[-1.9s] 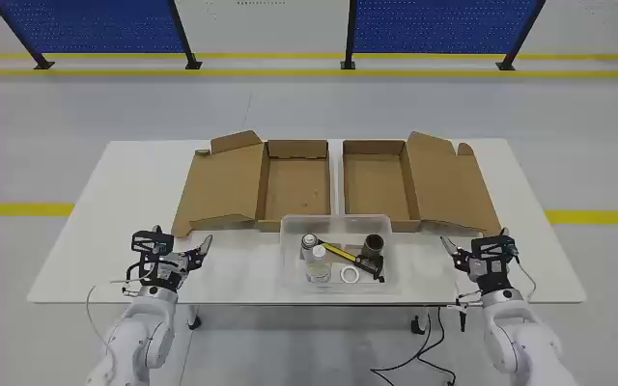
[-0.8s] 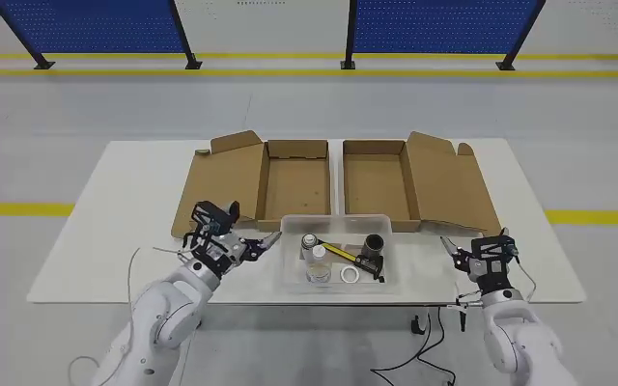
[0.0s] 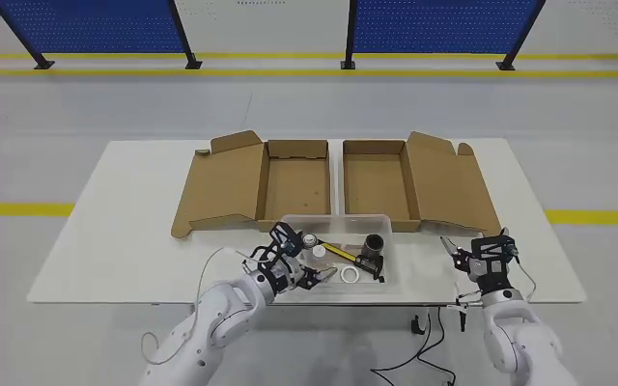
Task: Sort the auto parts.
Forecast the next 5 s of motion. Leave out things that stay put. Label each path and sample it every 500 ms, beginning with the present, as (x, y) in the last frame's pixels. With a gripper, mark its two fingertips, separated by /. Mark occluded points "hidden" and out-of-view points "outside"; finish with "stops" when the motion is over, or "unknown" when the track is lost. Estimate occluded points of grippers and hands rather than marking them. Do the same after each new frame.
clear bottle with white cap: (319, 265) (319, 265) (321, 266) (324, 264) (328, 262) (329, 259) (328, 257) (325, 244) (325, 244) (306, 206) (297, 171)
left gripper: (302, 232)/(337, 269) (311, 234)/(344, 270) (317, 239)/(349, 276) (319, 241)/(347, 271) (322, 242)/(345, 266) (322, 240)/(343, 263) (322, 237)/(343, 261) (319, 221)/(343, 244) (318, 220)/(343, 245) (295, 183)/(323, 205) (283, 152)/(312, 169)

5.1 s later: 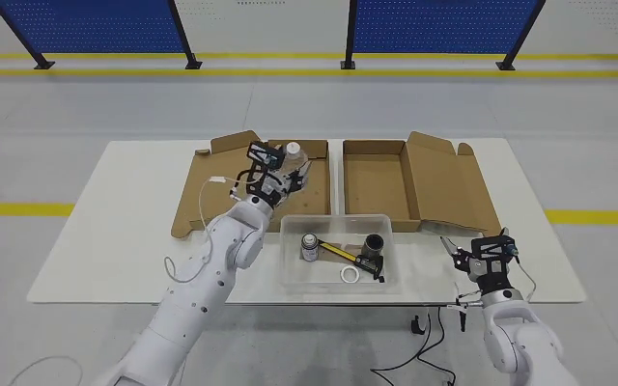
clear bottle with white cap: (295, 164) (300, 170) (295, 171) (283, 175) (276, 183) stops
left gripper: (281, 146)/(310, 162) (289, 159)/(311, 170) (284, 160)/(306, 169) (272, 159)/(299, 168) (267, 153)/(305, 162) (272, 140)/(315, 151) (278, 151)/(320, 166) (286, 184)/(324, 203) (295, 217)/(329, 241) (300, 235)/(331, 262) (300, 233)/(329, 256)

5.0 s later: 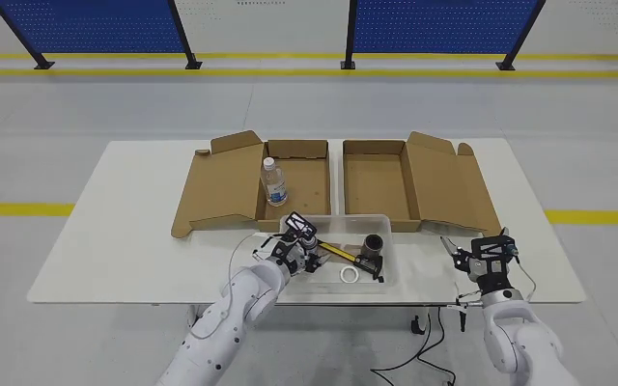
small spray can: (310, 247) (306, 247) (307, 247) (309, 246) (312, 247) (318, 250) (320, 252) (317, 238) (321, 214) (327, 192) (323, 181)
left gripper: (300, 233)/(329, 256) (299, 234)/(324, 250) (301, 236)/(322, 249) (302, 238)/(320, 249) (306, 237)/(324, 250) (312, 238)/(332, 255) (314, 238)/(334, 256) (312, 223)/(333, 240) (314, 202)/(335, 216) (320, 181)/(340, 192) (315, 173)/(334, 181)

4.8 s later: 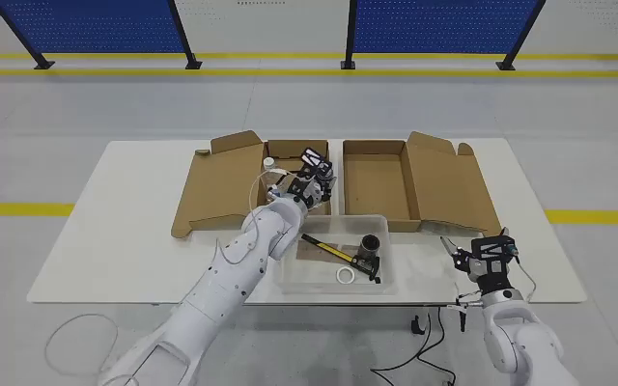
small spray can: (324, 179) (321, 184) (321, 192) (319, 196) stops
left gripper: (317, 170)/(336, 179) (312, 178)/(330, 184) (313, 184)/(332, 191) (310, 183)/(335, 193) (308, 181)/(340, 194) (313, 176)/(348, 192) (318, 170)/(356, 191) (317, 206)/(355, 233) (316, 222)/(353, 251) (322, 221)/(360, 250) (348, 227)/(380, 249)

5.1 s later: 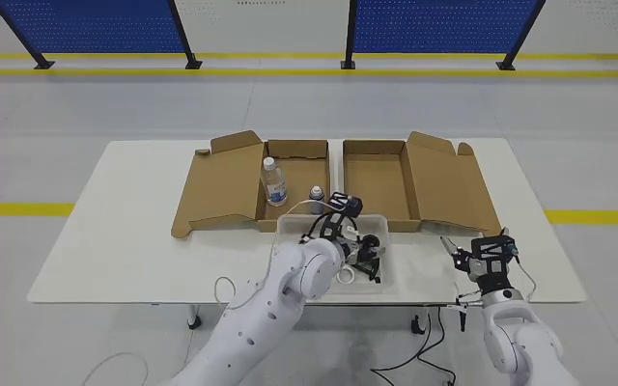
dark metal cylinder: (369, 248) (369, 248) (369, 248) (367, 248) (363, 252) (364, 255) (366, 255) (365, 256) (364, 259) (362, 263) (351, 248)
left gripper: (354, 229)/(384, 249) (355, 234)/(381, 247) (352, 235)/(373, 243) (351, 238)/(370, 244) (351, 242)/(365, 249) (352, 246)/(365, 253) (354, 246)/(368, 254) (353, 247)/(367, 256) (352, 250)/(364, 261) (350, 253)/(361, 266) (338, 240)/(348, 252)

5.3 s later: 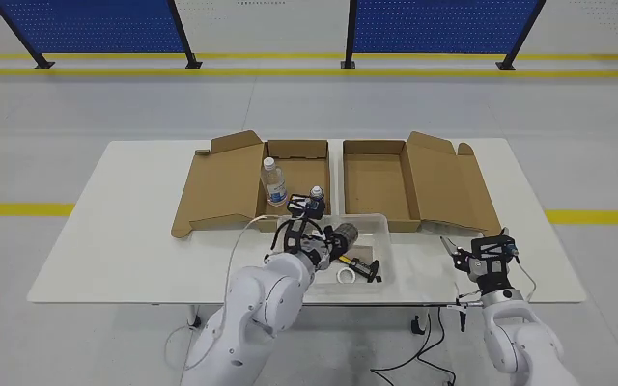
dark metal cylinder: (343, 237) (318, 206) (312, 195) (304, 192) (297, 190) hidden hidden hidden hidden hidden hidden
left gripper: (329, 231)/(340, 242) (304, 201)/(316, 211) (300, 189)/(312, 198) (295, 186)/(306, 193) (291, 185)/(302, 191) (292, 186)/(303, 192) (293, 188)/(305, 193) (292, 188)/(309, 194) (287, 183)/(317, 190) (285, 169)/(326, 178) (286, 159)/(334, 170)

